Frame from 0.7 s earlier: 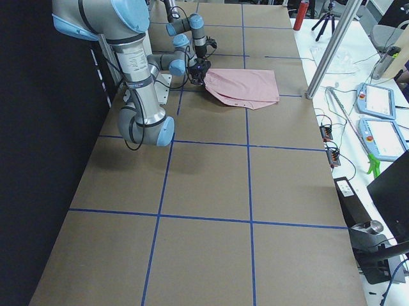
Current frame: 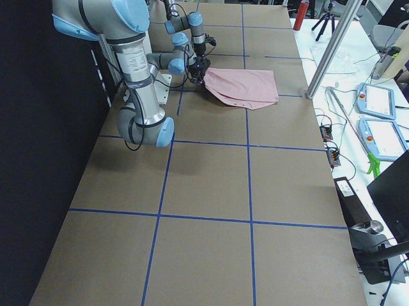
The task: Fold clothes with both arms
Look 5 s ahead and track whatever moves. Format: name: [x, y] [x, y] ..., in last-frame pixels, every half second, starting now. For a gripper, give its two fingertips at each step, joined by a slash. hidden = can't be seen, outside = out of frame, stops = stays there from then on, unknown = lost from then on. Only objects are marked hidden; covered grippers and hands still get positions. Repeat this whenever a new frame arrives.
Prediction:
pink garment: [242, 87] [236, 89] [231, 91] [236, 93] stops
robot's left gripper: [203, 71]/[204, 72] [199, 60]/[199, 60] [217, 64]/[217, 64] [240, 68]/[240, 68] [250, 71]/[250, 71] [263, 63]/[265, 66] [262, 45]/[263, 48] [262, 14]/[260, 16] outside outside outside
robot's right gripper: [204, 85]/[204, 85] [191, 80]/[191, 80] [212, 81]/[212, 81] [241, 87]/[241, 87] [251, 93]/[251, 93] [275, 98]/[270, 106] [283, 107]/[276, 120] [286, 146]/[285, 164] [273, 173]/[274, 195] [261, 182]/[264, 204] [257, 189]/[261, 212]

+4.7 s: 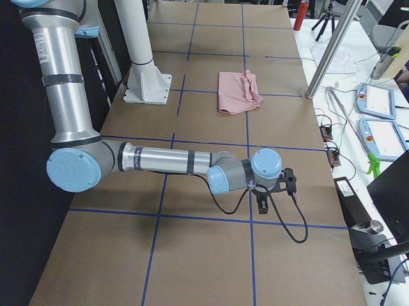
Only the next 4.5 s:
robot's right gripper: [259, 185]/[262, 207] [257, 190]/[261, 212] [257, 190]/[262, 213] [251, 194]/[255, 218] [242, 192]/[245, 215] [243, 189]/[245, 211] [242, 189]/[245, 212] [244, 183]/[247, 205] [243, 182]/[247, 204] [242, 186]/[246, 208]

